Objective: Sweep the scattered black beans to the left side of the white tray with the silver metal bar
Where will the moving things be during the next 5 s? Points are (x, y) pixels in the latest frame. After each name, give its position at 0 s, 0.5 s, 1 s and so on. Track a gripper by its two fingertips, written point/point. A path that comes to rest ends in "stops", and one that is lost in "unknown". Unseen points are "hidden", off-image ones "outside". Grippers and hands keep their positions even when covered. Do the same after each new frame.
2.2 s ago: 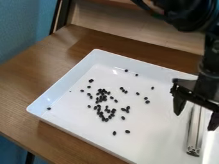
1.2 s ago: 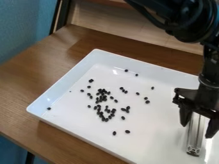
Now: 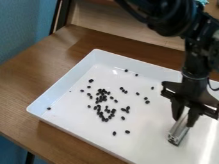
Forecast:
silver metal bar: (184, 121) (148, 116) (120, 111) (106, 105) (91, 100) (75, 95) (64, 98) (78, 88) (126, 90) (166, 97) (171, 101)
black beans: (108, 102) (107, 102) (104, 101) (99, 99) (93, 98) (82, 95) (78, 94) stops
black robot gripper: (177, 121)/(189, 127) (140, 115)/(151, 120) (111, 109)/(122, 115) (95, 105)/(105, 110) (79, 101)/(88, 105) (63, 95)/(71, 100) (51, 97)/(61, 101) (65, 87)/(75, 92) (112, 88)/(122, 94) (151, 96)/(162, 102) (158, 101)/(169, 106)

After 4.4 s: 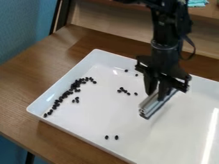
silver metal bar: (165, 97) (170, 100) (176, 104) (153, 97) (133, 91) (115, 88) (98, 84) (93, 88) (109, 87) (125, 87) (131, 87)
black beans: (79, 94) (79, 94) (79, 94) (78, 94) (78, 94) (76, 93) stops
black robot gripper: (149, 95)/(160, 101) (156, 100)/(168, 105) (163, 104)/(175, 109) (142, 95)/(152, 100) (122, 89)/(132, 93) (104, 86)/(114, 89) (88, 81)/(98, 84) (82, 85)/(93, 88) (98, 84)/(109, 88) (114, 84)/(125, 88) (121, 84)/(131, 87)

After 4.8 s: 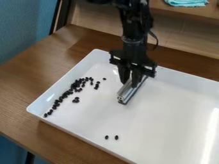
silver metal bar: (134, 87) (127, 86) (119, 85) (106, 84) (91, 86) (73, 93) (78, 90) (101, 90) (124, 90) (151, 105) (140, 111)
black beans: (75, 93) (74, 93) (74, 93) (73, 93) (71, 94) (68, 96) (69, 97) stops
black robot gripper: (124, 84)/(134, 88) (117, 84)/(127, 87) (110, 83)/(119, 87) (96, 82)/(106, 85) (81, 84)/(90, 87) (63, 89)/(73, 93) (67, 88)/(77, 92) (91, 88)/(102, 93) (115, 87)/(127, 93) (141, 102)/(153, 108) (131, 109)/(142, 114)

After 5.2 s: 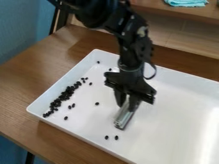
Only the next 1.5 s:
silver metal bar: (129, 109) (106, 102) (82, 96) (83, 90)
black robot gripper: (120, 107)/(131, 112) (97, 100)/(107, 104) (73, 93)/(83, 97) (73, 86)/(83, 91)

